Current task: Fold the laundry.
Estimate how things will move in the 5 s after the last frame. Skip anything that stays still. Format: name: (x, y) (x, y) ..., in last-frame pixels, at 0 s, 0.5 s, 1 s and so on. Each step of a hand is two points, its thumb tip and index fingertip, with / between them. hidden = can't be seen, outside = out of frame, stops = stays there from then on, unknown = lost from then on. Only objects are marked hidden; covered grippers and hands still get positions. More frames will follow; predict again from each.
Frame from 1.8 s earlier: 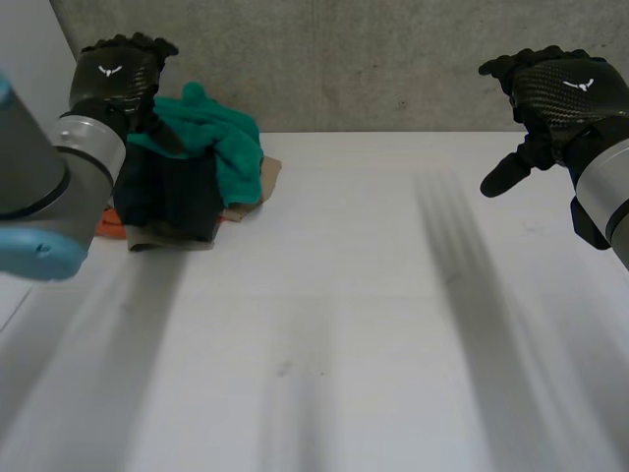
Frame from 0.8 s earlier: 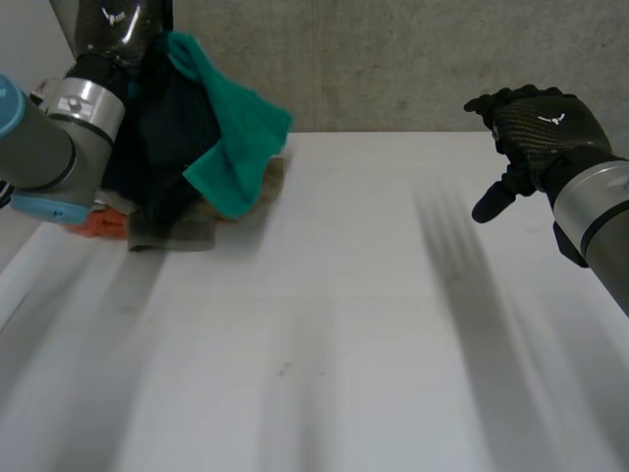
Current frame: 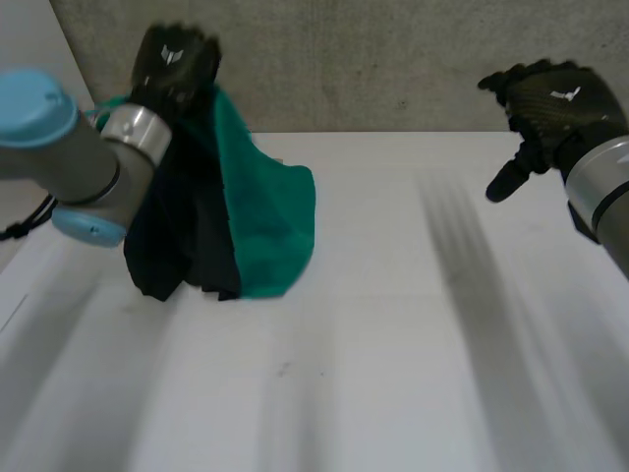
green towel: (236, 195) (378, 261) (391, 279) (403, 298) (411, 310) (411, 310) (384, 283) (357, 256) (316, 223) (317, 221) (388, 285)
dark navy shorts: (183, 205) (182, 197) (170, 187) (158, 178) (148, 177) (141, 189) stops
left robot hand: (200, 110)/(214, 84) (423, 169)/(442, 118) (318, 169)/(330, 125) (212, 169)/(217, 132) (213, 222)/(224, 181) (374, 355)/(410, 295) (315, 289)/(341, 244) (257, 223)/(273, 192) (230, 129)/(240, 98) (209, 123)/(217, 93) (210, 280)/(220, 258)
right robot hand: (491, 197)/(480, 86) (546, 172)/(545, 60) (531, 207)/(519, 104) (515, 242)/(493, 148) (509, 291)/(477, 202) (516, 360)/(478, 270) (480, 283)/(449, 221) (444, 207)/(420, 172) (438, 273)/(417, 230) (497, 287)/(477, 246) (582, 228)/(558, 202)

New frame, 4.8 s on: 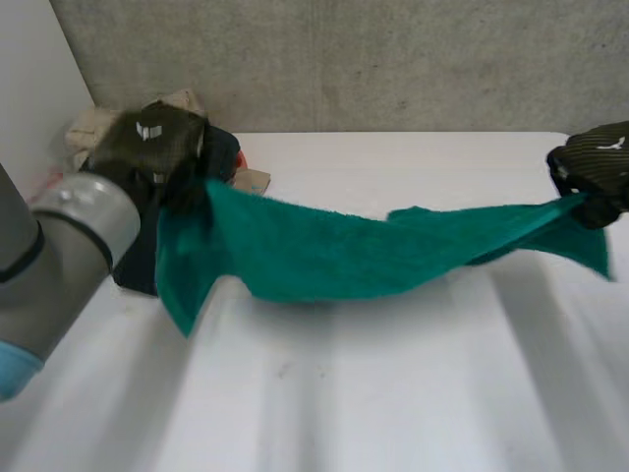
green towel: (359, 251) (373, 280) (364, 277) (372, 250) (372, 239) (368, 248) (366, 254) (368, 257) (374, 256) (374, 244) (394, 150)
left robot hand: (195, 205)/(204, 182) (234, 266)/(248, 212) (265, 293)/(284, 226) (250, 240)/(262, 197) (224, 200)/(234, 172) (219, 236)/(234, 206) (221, 282)/(238, 246) (231, 307)/(245, 263) (254, 300)/(255, 246) (187, 283)/(193, 256) (185, 185)/(192, 157)
right robot hand: (584, 218)/(565, 195) (529, 239)/(510, 212) (496, 258)/(479, 229) (543, 230)/(524, 202) (562, 208)/(545, 185) (549, 230)/(533, 209) (541, 267)/(523, 243) (540, 290)/(522, 264) (551, 291)/(534, 264) (561, 275)/(544, 251) outside

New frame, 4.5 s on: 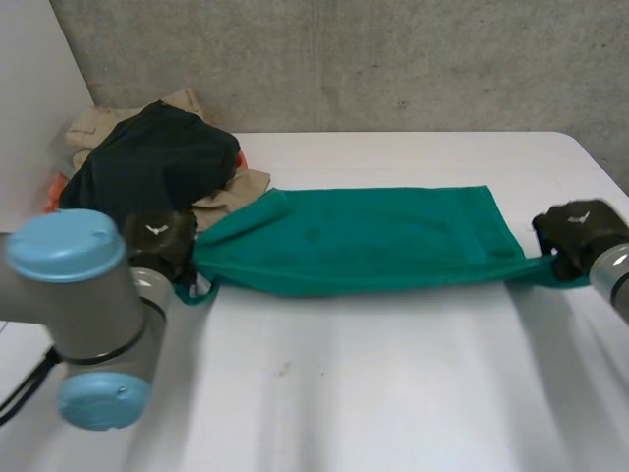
green towel: (374, 244) (394, 150) (414, 57) (415, 149) (407, 260) (410, 157) (412, 132) (404, 263) (408, 265) (412, 267) (409, 270)
left robot hand: (187, 283)/(193, 256) (185, 185)/(192, 157) (183, 87)/(191, 59) (187, 193)/(202, 166) (205, 280)/(225, 254) (212, 147)/(227, 118) (194, 183)/(213, 148) (206, 323)/(234, 279) (226, 283)/(253, 225) (246, 242)/(272, 172) (241, 246)/(267, 167)
right robot hand: (561, 275)/(544, 251) outside outside outside (623, 257)/(612, 230) (615, 182)/(602, 155) outside outside outside (614, 285)/(582, 215) (538, 287)/(499, 221)

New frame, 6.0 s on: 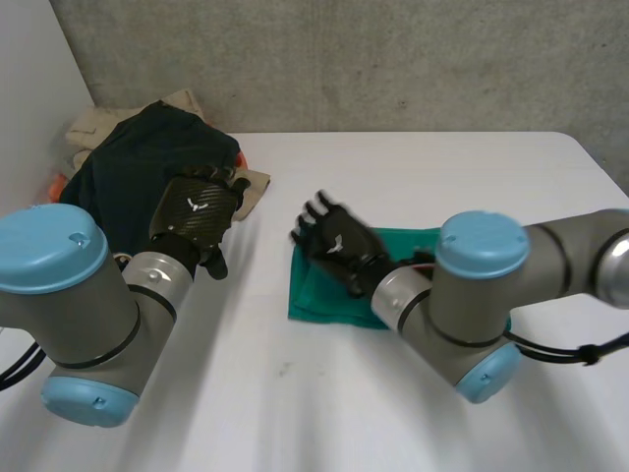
green towel: (398, 277) (398, 277) (398, 277) (392, 277) (377, 278) (365, 279) (369, 280) (372, 275) (374, 267) (558, 186) (575, 201)
left robot hand: (220, 275)/(246, 183) (232, 271)/(256, 175) (244, 266)/(266, 167) (261, 256)/(282, 155) (284, 237)/(307, 137) (303, 233)/(328, 136) (308, 285)/(333, 199) (339, 279)/(380, 188) (376, 259)/(436, 159) (365, 240)/(425, 137) (335, 214)/(376, 109)
right robot hand: (349, 290)/(293, 236) (408, 302)/(369, 254) (467, 314)/(445, 272) (482, 311)/(468, 265) (430, 287)/(410, 219) (396, 273)/(371, 189) (429, 298)/(403, 223) (433, 293)/(415, 235) (430, 281)/(421, 241) (593, 194)/(601, 157) (620, 207)/(627, 172)

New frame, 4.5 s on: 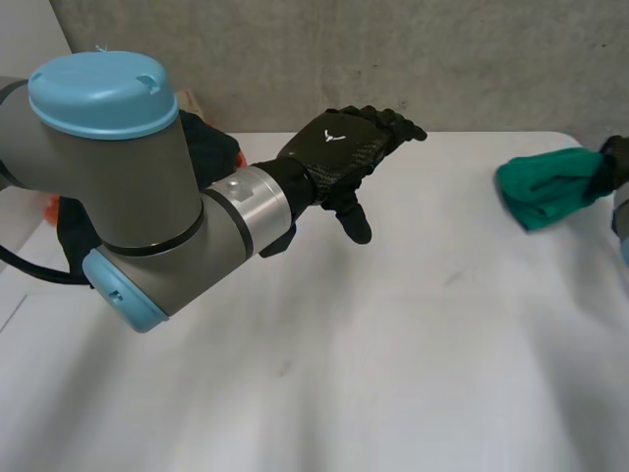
green towel: (558, 186) (575, 201) stops
dark navy shorts: (141, 189) (141, 189) (152, 191) (228, 238) (343, 314) (366, 329) (355, 321) (312, 287) (305, 288) (314, 302) (315, 305)
left robot hand: (365, 240)/(425, 137) (335, 214)/(376, 109) (165, 159)/(178, 107) (215, 215)/(232, 177) (335, 269)/(370, 223) (312, 366)/(351, 302) (356, 366)/(382, 325) (248, 248)/(269, 207) (210, 261)/(234, 186) (178, 373)/(193, 297) (189, 358)/(203, 316)
right robot hand: (593, 194)/(601, 157) (620, 207)/(627, 172) (545, 256)/(514, 173) (534, 273)/(496, 188) (554, 250)/(518, 160) (523, 333)/(460, 269) (492, 331)/(460, 293) (409, 255)/(375, 210) (386, 254)/(347, 171) (439, 366)/(401, 295) (437, 371)/(404, 316)

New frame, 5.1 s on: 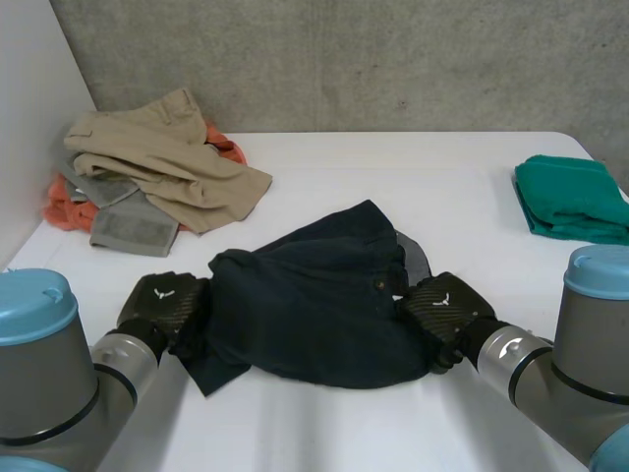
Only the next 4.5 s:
dark navy shorts: (314, 305) (374, 231) (433, 157) (465, 143) (471, 162) (436, 185) (400, 220) (379, 164) (350, 134) (336, 239)
left robot hand: (194, 349)/(207, 315) outside outside outside (311, 288)/(311, 211) (275, 228)/(273, 167) (221, 166)/(224, 127) (224, 123)/(237, 89) (228, 165)/(245, 131) (248, 303)/(265, 267)
right robot hand: (434, 367)/(402, 315) outside outside outside (480, 84)/(458, 42) (502, 93)/(475, 48) (544, 123)/(516, 87) (509, 104)/(489, 74) (494, 138)/(476, 104) (476, 264)/(455, 231)

